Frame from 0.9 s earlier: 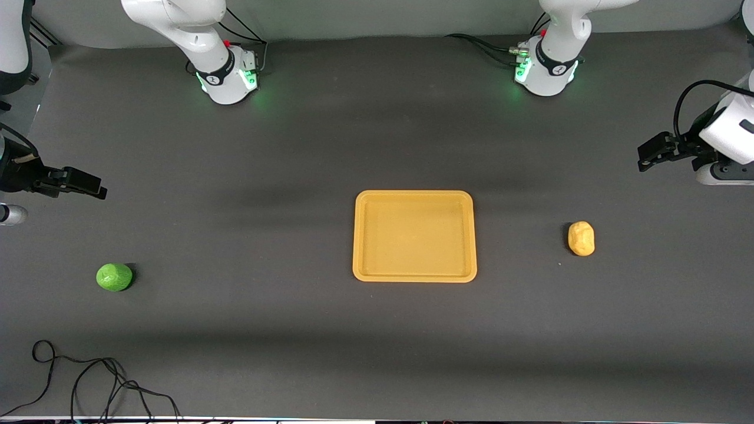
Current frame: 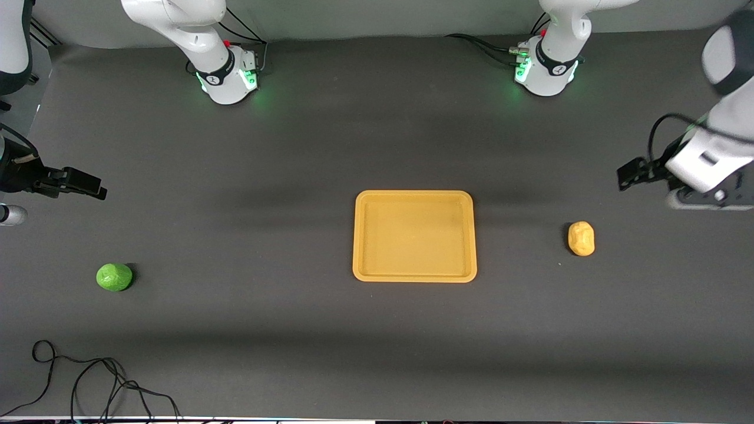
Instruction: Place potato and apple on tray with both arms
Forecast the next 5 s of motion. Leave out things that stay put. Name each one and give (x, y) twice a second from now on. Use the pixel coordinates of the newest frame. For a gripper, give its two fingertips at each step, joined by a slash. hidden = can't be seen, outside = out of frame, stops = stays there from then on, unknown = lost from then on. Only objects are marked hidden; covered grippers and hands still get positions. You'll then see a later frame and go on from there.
yellow potato: (581, 238) (581, 238) (581, 238) (585, 244) (544, 250) hidden hidden (457, 236) stops
green apple: (114, 277) (114, 277) (114, 277) (114, 277) (114, 277) (114, 277) (114, 277) (90, 270) (126, 253) (230, 232) (335, 212)
robot's left gripper: (622, 185)/(668, 184) (580, 213)/(616, 214) (564, 224)/(595, 227) (576, 232)/(594, 234) (549, 242)/(568, 241) (457, 226)/(475, 226) (445, 225)/(462, 225) (446, 228)/(474, 228) (490, 234)/(527, 231) (572, 217)/(617, 215) (633, 206)/(684, 209)
robot's right gripper: (60, 193)/(103, 195) (60, 194)/(103, 196) (43, 214)/(87, 213) (8, 236)/(50, 234) (70, 270)/(103, 266) (90, 279)/(120, 275) (101, 282)/(125, 279) (89, 282)/(110, 278) (47, 239)/(76, 234) (145, 215)/(175, 214) (312, 198)/(340, 204)

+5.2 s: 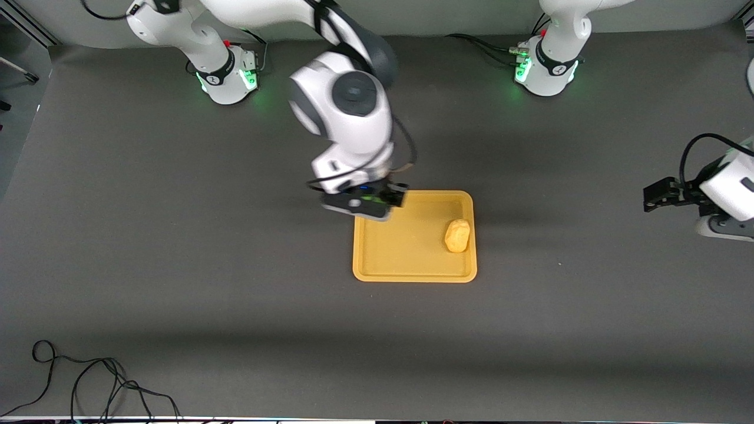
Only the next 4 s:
green apple: (376, 204) (393, 221) (406, 234) stops
robot's left gripper: (648, 204)/(700, 209) (644, 196)/(695, 196) (644, 189)/(694, 189) (647, 191)/(697, 190) (674, 189)/(727, 186) (672, 188)/(725, 186) (674, 187)/(727, 186) (672, 187)/(725, 187) (664, 187)/(718, 189)
robot's right gripper: (361, 201)/(388, 208) (394, 232)/(416, 237) (398, 231)/(419, 236) (393, 235)/(420, 240) (364, 206)/(401, 218) (271, 183)/(313, 192) (145, 187)/(185, 194) (82, 194)/(120, 199) (73, 190)/(115, 192)

